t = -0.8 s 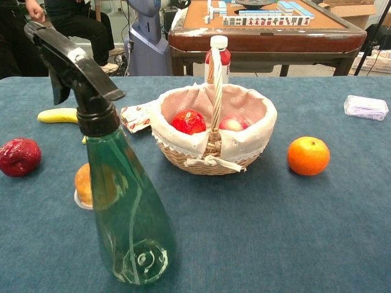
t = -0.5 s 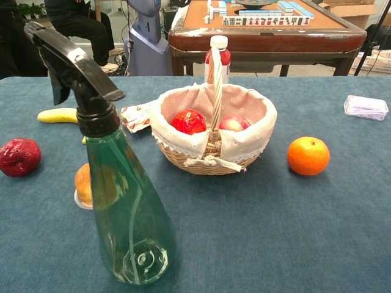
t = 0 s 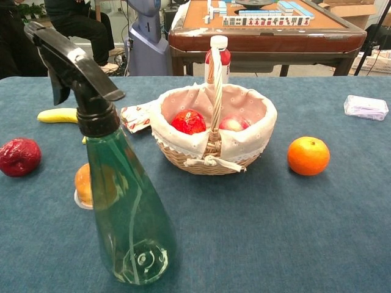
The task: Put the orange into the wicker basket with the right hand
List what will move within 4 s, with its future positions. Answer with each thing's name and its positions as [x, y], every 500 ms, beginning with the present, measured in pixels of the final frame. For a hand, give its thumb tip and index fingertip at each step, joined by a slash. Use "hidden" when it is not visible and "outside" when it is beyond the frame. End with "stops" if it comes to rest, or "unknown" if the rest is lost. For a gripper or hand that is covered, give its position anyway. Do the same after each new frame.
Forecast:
orange: [309, 156] [309, 156] [309, 156] [307, 155] [315, 137] [302, 102] [255, 93] [236, 131] [236, 131]
right robot hand: outside outside outside [327, 168]/[292, 126] [329, 153]/[298, 120] [316, 120]/[286, 85] [272, 105]/[241, 54] [310, 96]/[279, 42] outside

